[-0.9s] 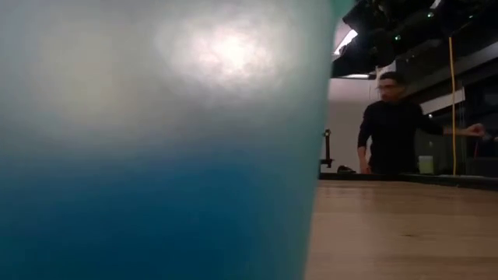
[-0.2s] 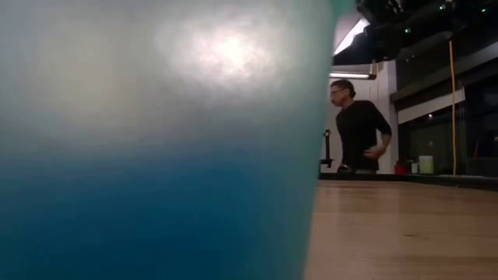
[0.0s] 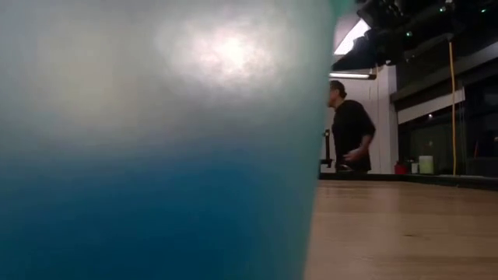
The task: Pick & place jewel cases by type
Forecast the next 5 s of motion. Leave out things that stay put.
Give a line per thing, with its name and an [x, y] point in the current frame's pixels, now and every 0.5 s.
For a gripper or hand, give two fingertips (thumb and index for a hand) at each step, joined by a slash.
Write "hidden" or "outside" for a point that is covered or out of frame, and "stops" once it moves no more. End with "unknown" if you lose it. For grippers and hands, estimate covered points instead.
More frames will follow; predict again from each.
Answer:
robot's left gripper: [262, 22]/[263, 21] [274, 60]/[274, 59] [274, 94]/[275, 93] [266, 115]/[267, 114] [270, 128]/[272, 126] [266, 131]/[272, 127] [249, 134]/[262, 127] [260, 101]/[271, 92] outside outside [154, 15]/[154, 14]
robot's right gripper: [331, 69]/[331, 69] [333, 73]/[333, 73] [339, 78]/[339, 78] [342, 78]/[341, 78] [342, 79]/[342, 79] [342, 79]/[342, 79] [343, 79]/[343, 79] [343, 79]/[343, 79] [360, 40]/[360, 40] [420, 0]/[420, 1] [438, 21]/[438, 21]

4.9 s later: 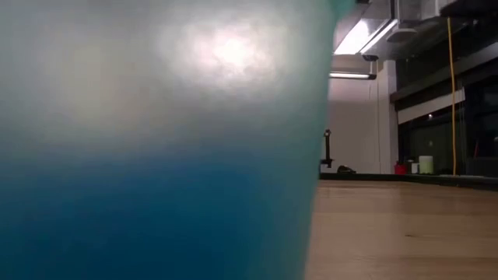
human hand on the left: outside outside [335, 164]/[336, 167] [347, 164]/[349, 168] [360, 163]/[361, 168] [339, 162]/[338, 166] [326, 157]/[322, 159] outside outside outside outside
human hand on the right: outside outside [341, 164]/[341, 167] [360, 168]/[362, 171] [380, 171]/[384, 175] [364, 163]/[363, 167] [337, 147]/[332, 150] [321, 144]/[317, 147] outside outside outside
robot's left gripper: outside [141, 60]/[141, 60] [137, 90]/[137, 90] [142, 86]/[142, 86] [141, 72]/[141, 72] stops
robot's right gripper: [441, 11]/[440, 11] [426, 27]/[426, 27] [410, 18]/[410, 18] [411, 17]/[410, 17] [411, 17]/[411, 17] [401, 12]/[400, 12] [378, 42]/[377, 42] [398, 41]/[398, 41] [428, 75]/[427, 75] [423, 78]/[421, 80] [423, 78]/[421, 80]

